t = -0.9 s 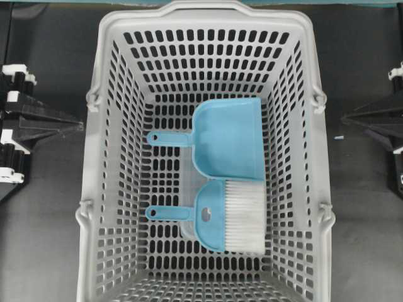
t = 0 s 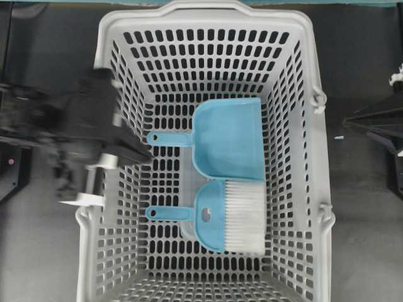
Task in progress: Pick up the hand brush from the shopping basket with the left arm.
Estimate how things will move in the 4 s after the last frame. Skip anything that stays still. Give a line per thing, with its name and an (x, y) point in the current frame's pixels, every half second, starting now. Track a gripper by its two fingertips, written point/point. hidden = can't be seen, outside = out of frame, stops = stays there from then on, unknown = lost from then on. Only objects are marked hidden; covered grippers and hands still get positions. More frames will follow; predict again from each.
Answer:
blue hand brush with white bristles: (218, 215) (218, 215) (218, 215) (218, 215) (218, 215) (218, 215) (218, 213) (219, 209) (221, 206)
robot's left gripper: (154, 158)/(154, 163) (170, 178)/(169, 182) (175, 170)/(173, 218) (175, 184)/(173, 229) (172, 187)/(169, 230) (171, 189)/(168, 231) (170, 206)/(169, 219) (170, 209)/(169, 222) (173, 210)/(171, 225)

